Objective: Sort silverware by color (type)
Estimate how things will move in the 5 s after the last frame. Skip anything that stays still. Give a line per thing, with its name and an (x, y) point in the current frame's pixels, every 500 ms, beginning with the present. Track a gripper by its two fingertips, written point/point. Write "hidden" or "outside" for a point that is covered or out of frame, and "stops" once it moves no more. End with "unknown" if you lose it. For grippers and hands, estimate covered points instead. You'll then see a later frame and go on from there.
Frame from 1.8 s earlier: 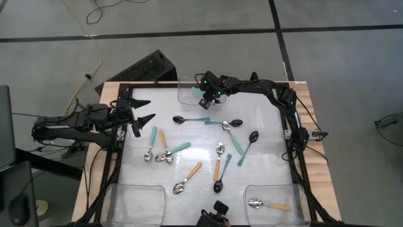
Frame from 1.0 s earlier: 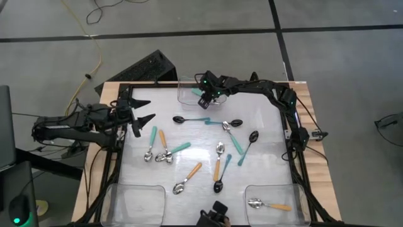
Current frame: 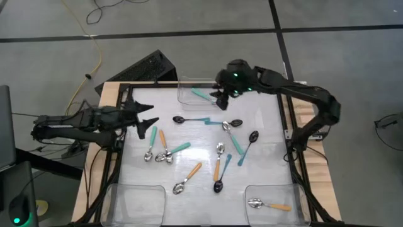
robot's left gripper: (154, 107)/(159, 118) (157, 117)/(162, 126) (157, 117)/(162, 127) (157, 116)/(162, 126) (158, 115)/(163, 126) stops
robot's right gripper: (210, 95)/(212, 89) (232, 121)/(235, 114) (230, 137)/(233, 131) (221, 154)/(221, 147) (218, 165)/(217, 159) (222, 169)/(219, 161) (223, 168)/(219, 160) (223, 170)/(218, 162) (224, 178)/(218, 170) stops

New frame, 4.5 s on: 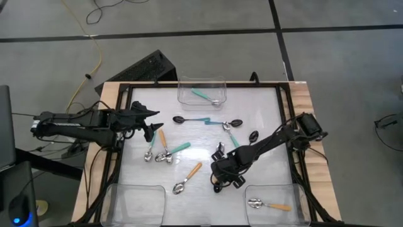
black spoon with blue handle: (222, 174) (222, 174) (222, 172) (219, 166) (210, 160) (193, 156) (173, 161) (157, 185) (150, 197) (150, 197) (149, 194)
robot's right gripper: (225, 177)/(219, 170) (225, 178)/(220, 170) (225, 174)/(223, 171) (224, 171)/(224, 171) (209, 164)/(208, 164) (188, 157)/(188, 156) (165, 164)/(165, 164) (146, 189)/(146, 188) (142, 202)/(142, 202) (145, 198)/(145, 197) (146, 196)/(146, 196)

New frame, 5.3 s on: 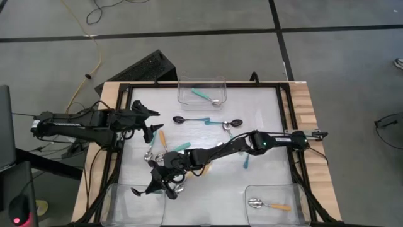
black spoon with blue handle: (148, 192) (148, 190) (148, 189) (147, 194) (145, 206) (142, 216) stops
robot's right gripper: (145, 193)/(145, 193) (147, 192)/(147, 192) (146, 190)/(146, 189) (147, 190)/(146, 189) (147, 191)/(146, 188) (147, 190)/(145, 186) (147, 178)/(145, 174) (185, 168)/(182, 164) (223, 151)/(221, 147) (247, 123)/(248, 119) (229, 130)/(230, 126)

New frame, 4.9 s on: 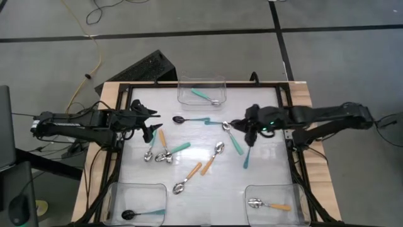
robot's left gripper: (157, 112)/(162, 123) (158, 111)/(162, 123) (160, 114)/(165, 125) (151, 117)/(157, 127) (145, 123)/(154, 130) (144, 129)/(153, 136) (148, 135)/(156, 143) (145, 137)/(154, 145) (150, 135)/(158, 143) stops
robot's right gripper: (233, 128)/(234, 125) (212, 133)/(215, 125) (206, 129)/(209, 122) (217, 129)/(221, 124) stops

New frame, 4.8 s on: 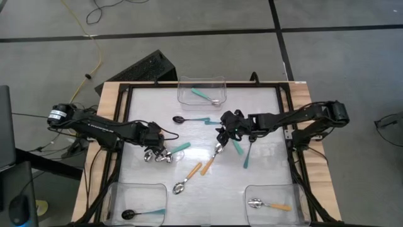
spoon with mint green handle: (151, 144) (151, 144) (151, 144) (151, 144) (151, 144) (151, 143) (155, 139) (161, 127) (169, 121) (177, 123) (179, 125)
robot's left gripper: (151, 135)/(159, 143) (151, 133)/(159, 141) (151, 131)/(159, 138) (147, 136)/(155, 142) (150, 139)/(155, 143) (152, 140)/(153, 140) (159, 136)/(160, 137) (164, 121)/(164, 122) (170, 116)/(171, 117) (181, 120)/(181, 122) (183, 123)/(183, 125)
robot's right gripper: (215, 129)/(220, 123) (215, 129)/(220, 123) (215, 129)/(220, 123) (215, 129)/(220, 123) (215, 129)/(220, 123) (215, 129)/(220, 123) (214, 129)/(218, 123) (203, 128)/(207, 121) (198, 130)/(199, 120) (194, 128)/(195, 114) (181, 129)/(181, 114)

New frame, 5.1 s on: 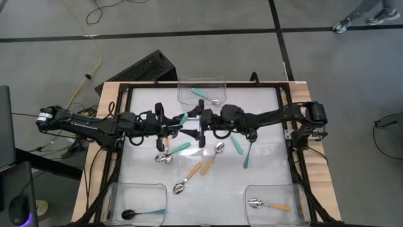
spoon with mint green handle: (179, 125) (179, 125) (180, 126) (181, 125) (182, 120) (187, 111) (200, 93) (202, 88) (201, 89) stops
robot's left gripper: (183, 123)/(183, 125) (183, 123)/(183, 125) (183, 123)/(183, 125) (183, 122)/(183, 129) (180, 118)/(183, 129) (177, 115)/(181, 125) stops
robot's right gripper: (179, 130)/(179, 116) (178, 129)/(178, 116) (178, 125)/(178, 121) (178, 125)/(178, 121) (179, 119)/(179, 115) (183, 110)/(184, 107) (196, 88)/(198, 86) (201, 84)/(203, 82) (198, 84)/(200, 82) (198, 88)/(200, 86) (197, 89)/(199, 87)

